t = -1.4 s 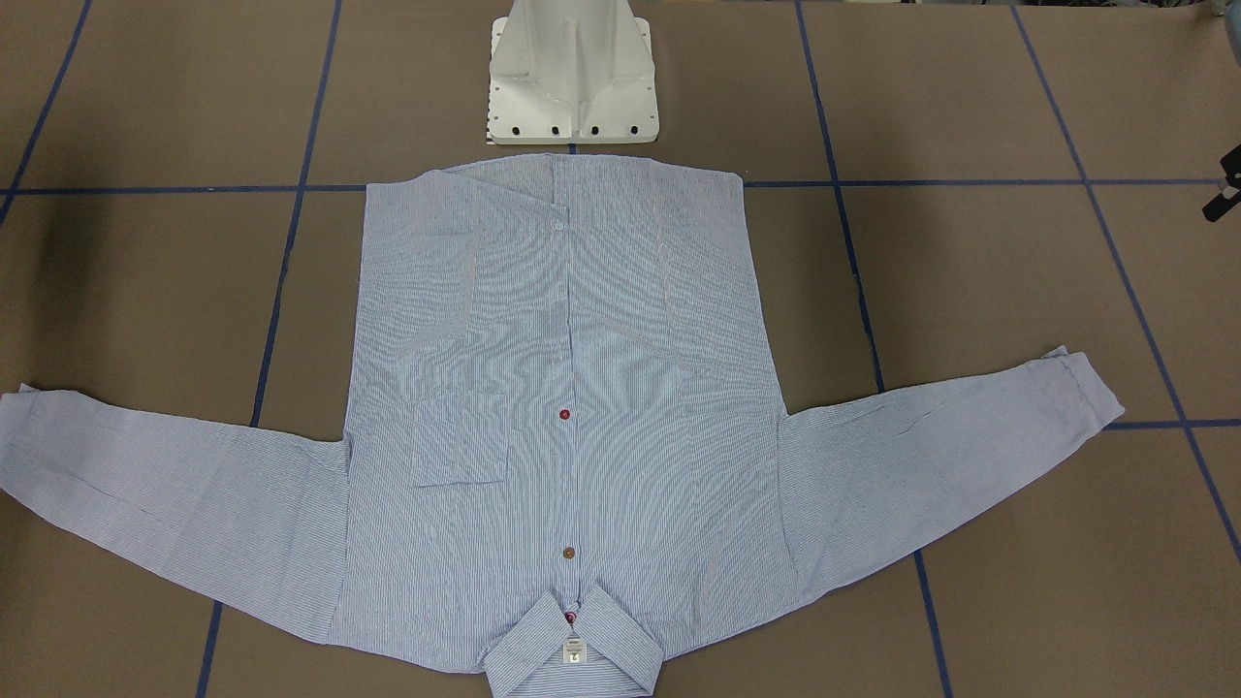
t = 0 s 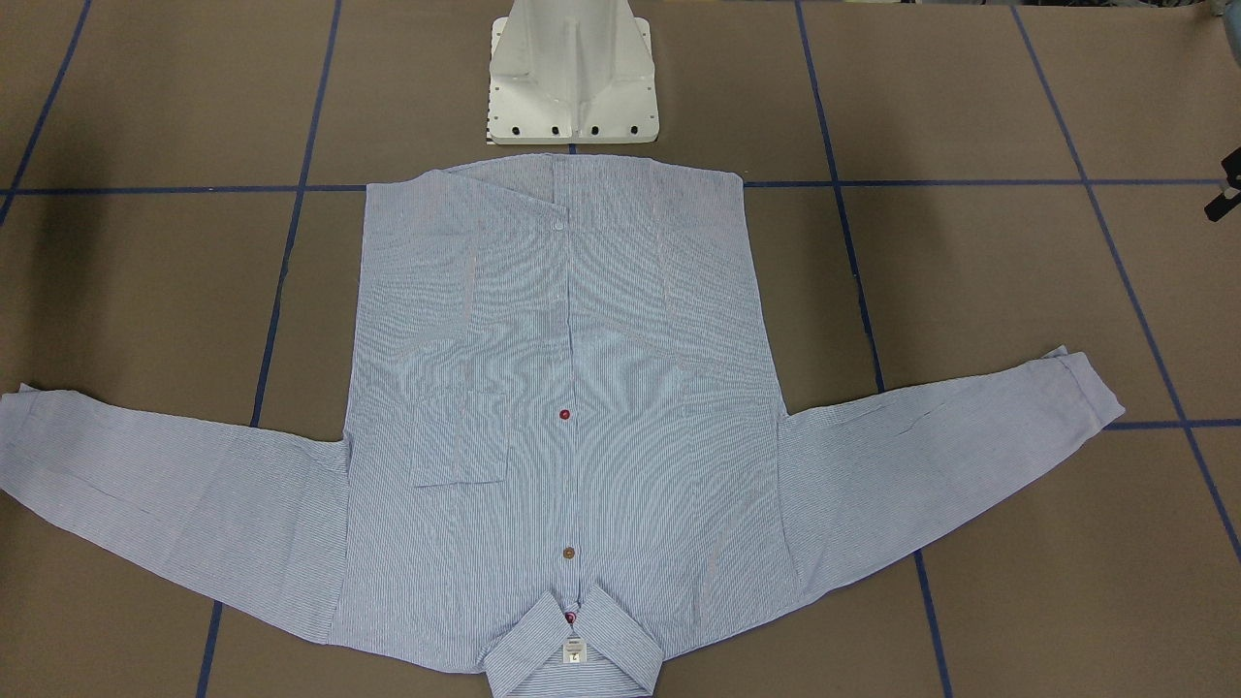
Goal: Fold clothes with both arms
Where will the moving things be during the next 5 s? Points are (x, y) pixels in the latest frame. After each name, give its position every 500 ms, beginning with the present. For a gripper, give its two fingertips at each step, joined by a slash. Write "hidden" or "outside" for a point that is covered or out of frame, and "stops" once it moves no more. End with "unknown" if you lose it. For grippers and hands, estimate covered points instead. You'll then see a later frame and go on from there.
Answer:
robot's right gripper: outside outside outside outside (20, 407)/outside (42, 406)/outside (52, 403)/(2, 385) (53, 406)/(12, 390) (49, 404)/(25, 394) (48, 394)/(45, 393) (132, 403)/(128, 402)

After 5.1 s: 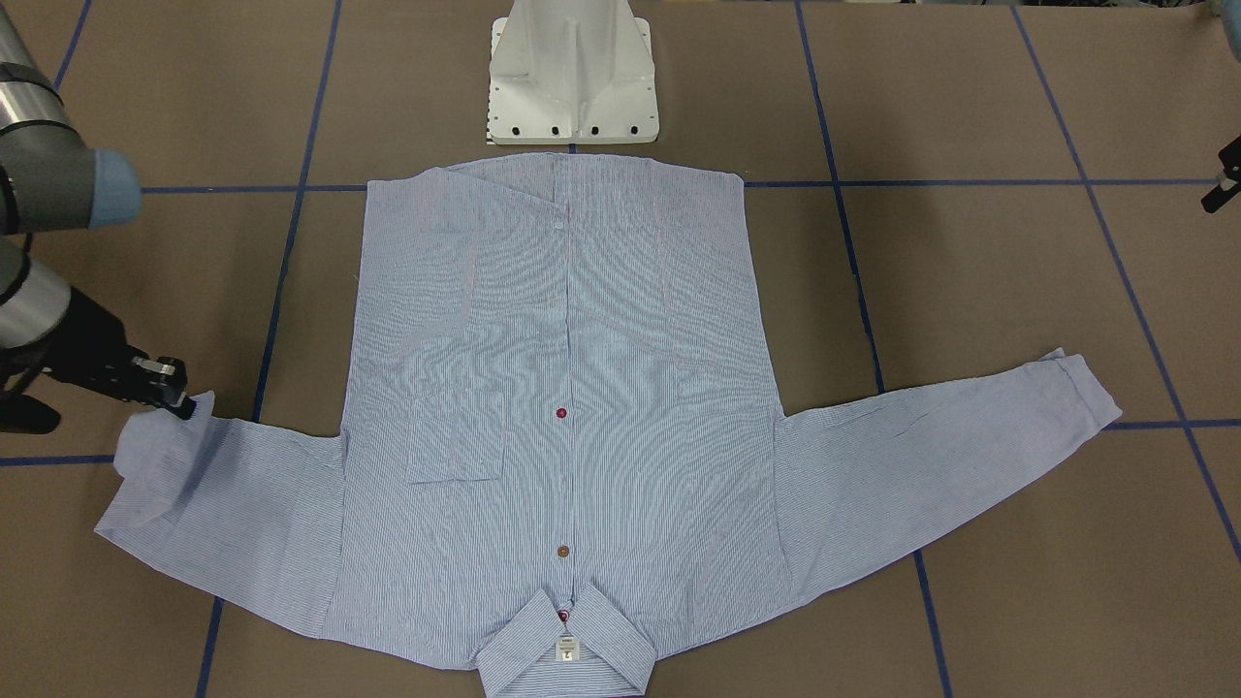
light blue striped shirt: (586, 430) (601, 429) (615, 428) (629, 426) stops
robot's left gripper: outside/(1207, 211) outside/(1208, 220) outside/(1223, 266) outside/(1221, 273) outside/(1221, 273) outside/(1220, 273) outside/(1220, 273) outside/(1217, 302) (1224, 387)/(1157, 365) (1188, 406)/(1129, 392) (1155, 408)/(1112, 399)
robot's right gripper: (184, 411)/(180, 411) (358, 436)/(354, 436) (494, 449)/(490, 449) (575, 441)/(570, 441) (617, 442)/(613, 442) (641, 440)/(637, 440) (659, 431)/(654, 431) (699, 420)/(647, 419) (718, 402)/(644, 399) (680, 391)/(608, 388) (646, 381)/(576, 379)

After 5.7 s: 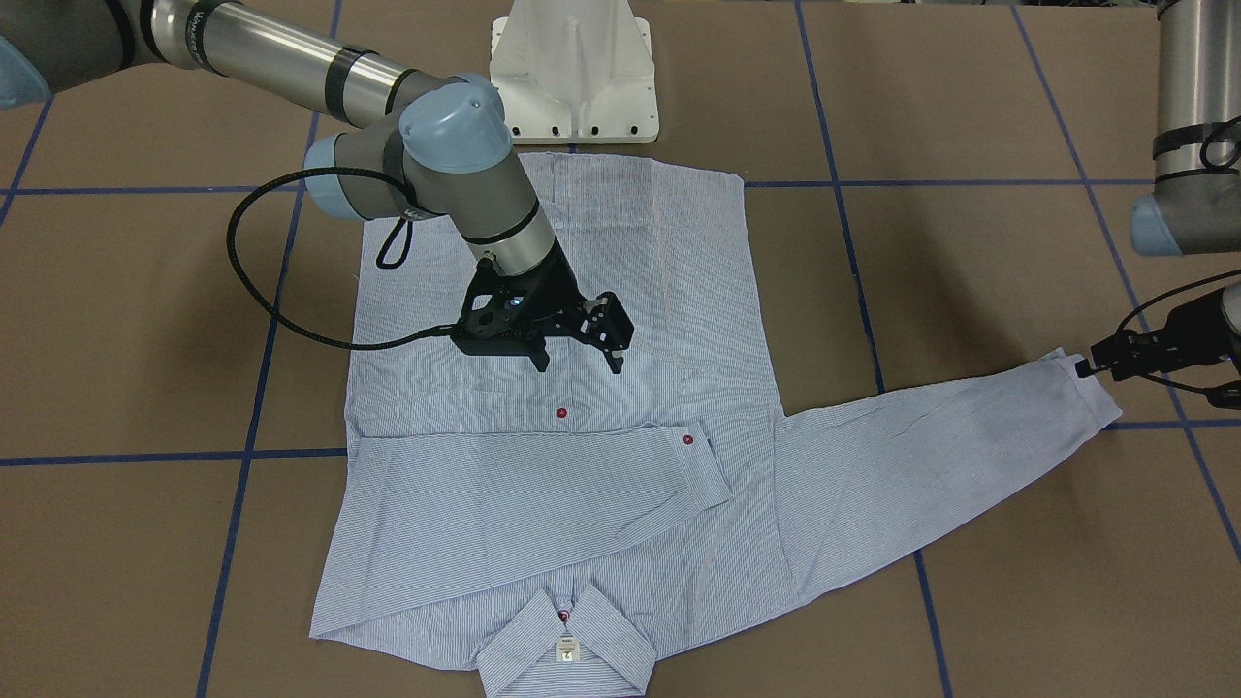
light blue striped shirt: (638, 423) (638, 423) (638, 423) (638, 423) (637, 423) (626, 423) (609, 420) (588, 415) (568, 410) stops
robot's left gripper: (1112, 376)/(1078, 373) (1103, 371)/(1071, 368) (1091, 369)/(1064, 366) (1079, 369)/(1066, 367) (1056, 362)/(1056, 362) (992, 364)/(992, 364) (772, 374)/(772, 374) (560, 365)/(559, 365) (486, 357)/(485, 357) (465, 337)/(461, 338) (476, 321)/(429, 326)
robot's right gripper: (616, 371)/(548, 370) (607, 370)/(539, 369) (600, 367)/(532, 366) (591, 364)/(524, 363) (533, 354)/(468, 353) (402, 363)/(337, 362) (302, 373)/(236, 371) (249, 376)/(182, 373) (244, 374)/(177, 372) (237, 369)/(170, 367) (237, 350)/(171, 348)

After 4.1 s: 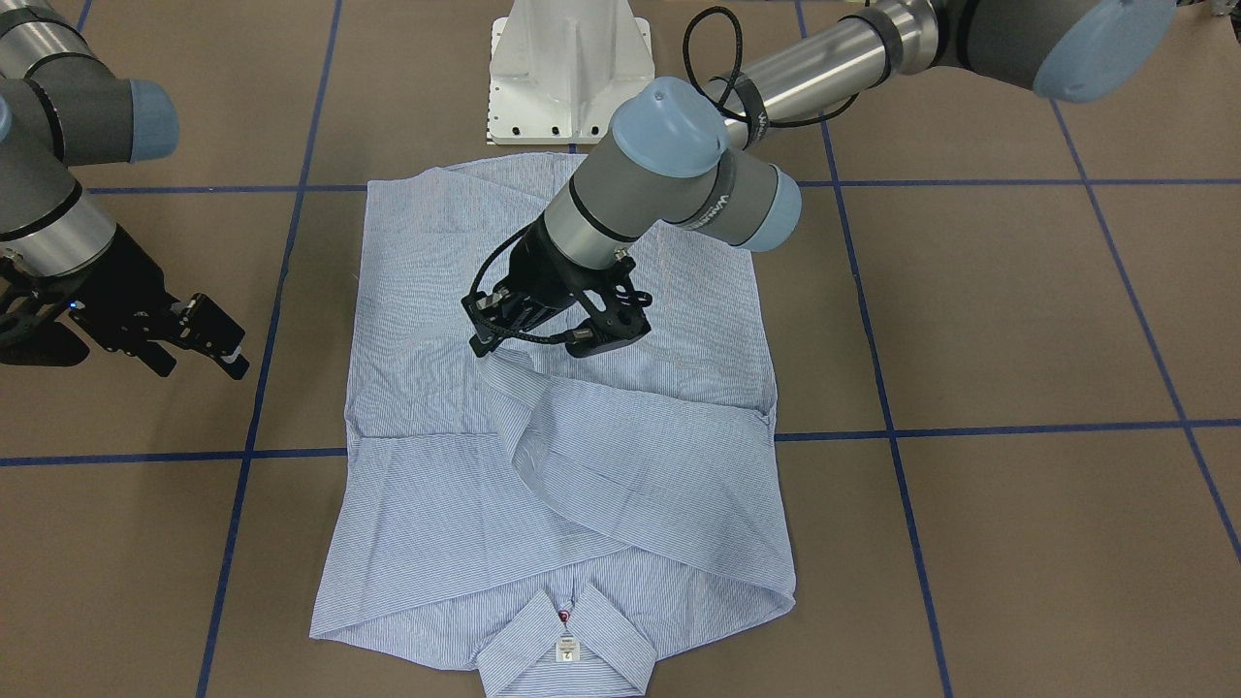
robot's left gripper: (480, 352)/(479, 352) (464, 333)/(452, 335) (480, 309)/(423, 313) (565, 267)/(507, 263) (627, 282)/(573, 278) (639, 286)/(586, 283) stops
robot's right gripper: (243, 374)/(176, 372) (234, 364)/(167, 362) (250, 339)/(186, 336) (360, 280)/(310, 268) (406, 216)/(365, 202) (403, 200)/(363, 186) (400, 201)/(361, 186) (400, 200)/(362, 185) (401, 199)/(364, 184) (396, 199)/(372, 189) (385, 194)/(384, 194)

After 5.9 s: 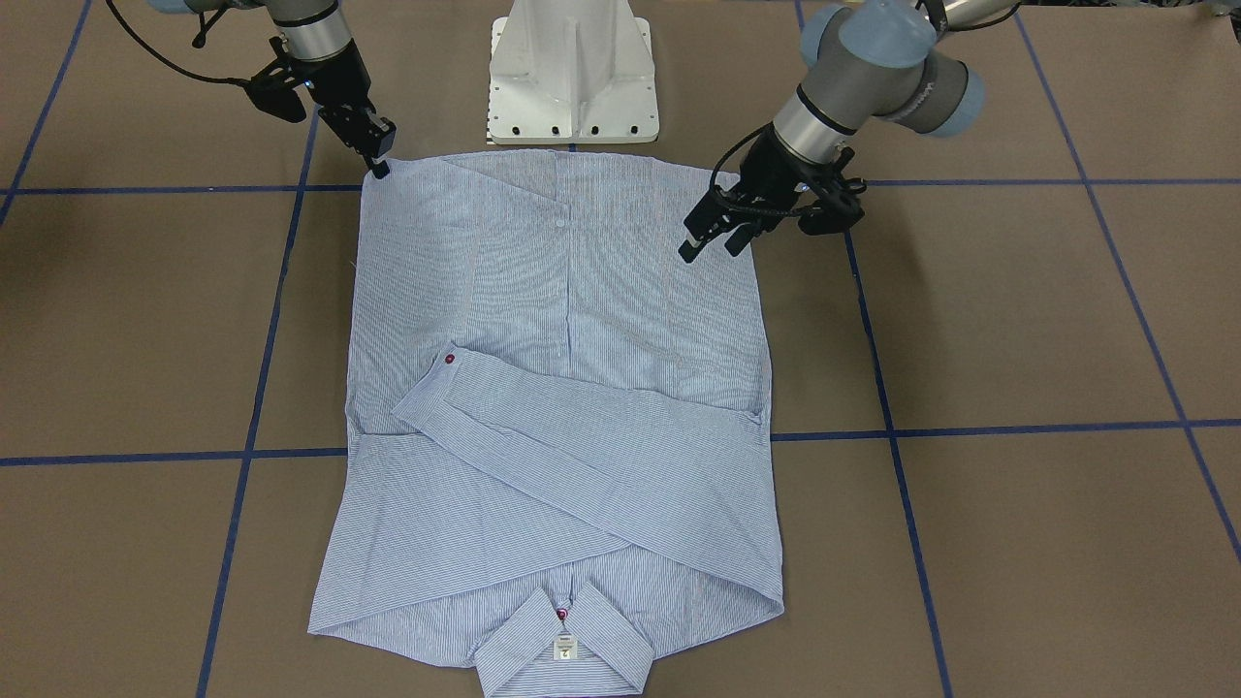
light blue striped shirt: (558, 407) (558, 407) (558, 407) (558, 407) (558, 407) (558, 407) (558, 407) (556, 371) (555, 353) (555, 380) (556, 407)
robot's left gripper: (732, 244)/(689, 250) (754, 209)/(710, 221) (749, 192)/(708, 205) (747, 183)/(708, 197) (742, 181)/(709, 194) (724, 180)/(724, 180) (720, 170)/(719, 170) (706, 110)/(706, 111) (710, 93)/(709, 93) (710, 196)/(710, 196) (757, 333)/(757, 333)
robot's right gripper: (384, 179)/(383, 179) (385, 179)/(384, 179) (386, 179)/(385, 178) (386, 179)/(385, 179) (386, 179)/(385, 178) (387, 179)/(386, 178) (388, 175)/(386, 175) (364, 137)/(363, 136) (351, 142)/(350, 142) (362, 223)/(361, 222) (337, 337)/(336, 337)

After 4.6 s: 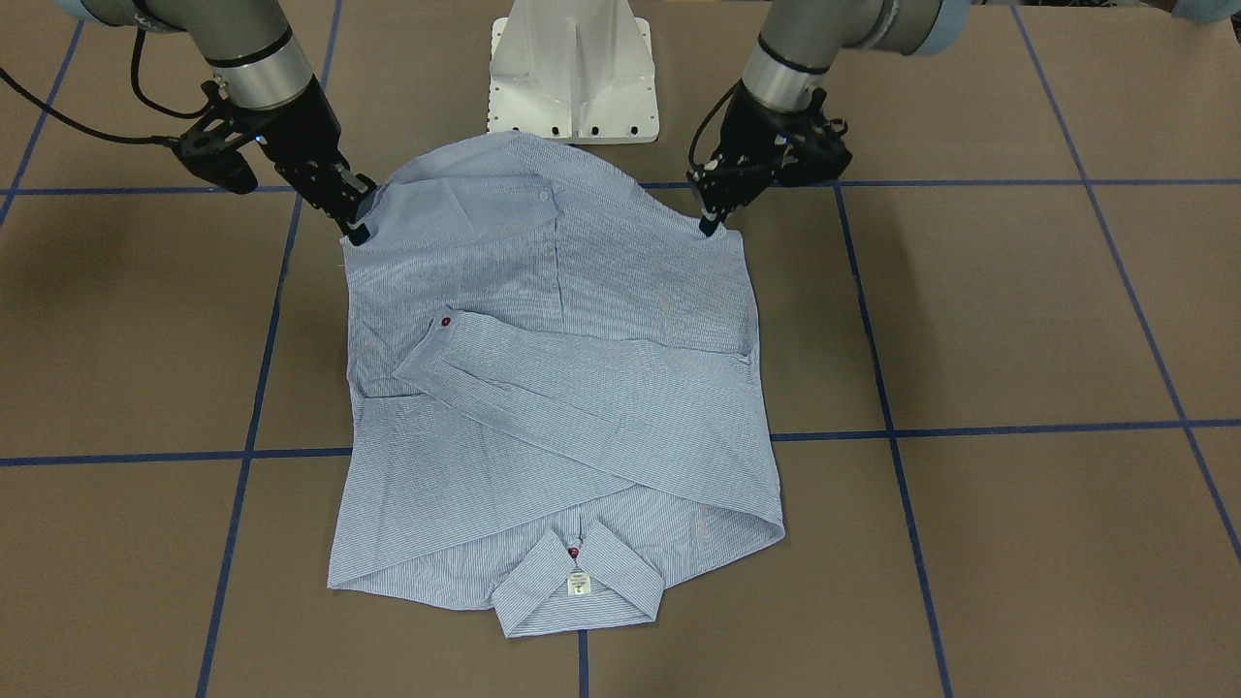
light blue striped shirt: (555, 384) (556, 410) (558, 437) (559, 453) stops
robot's left gripper: (708, 221)/(707, 221) (766, 342)/(765, 342) (799, 395)/(798, 395) (796, 458)/(795, 458) (796, 512)/(795, 512) (791, 534)/(780, 539) (820, 542)/(795, 555) (839, 497)/(814, 507) (839, 481)/(815, 490) stops
robot's right gripper: (363, 236)/(362, 236) (335, 353)/(334, 352) (333, 440)/(331, 439) (336, 495)/(335, 494) (332, 530)/(331, 529) (344, 552)/(331, 545) (367, 559)/(304, 524) (352, 448)/(297, 414) (348, 392)/(306, 364) (359, 377)/(319, 351) (365, 366)/(332, 344)

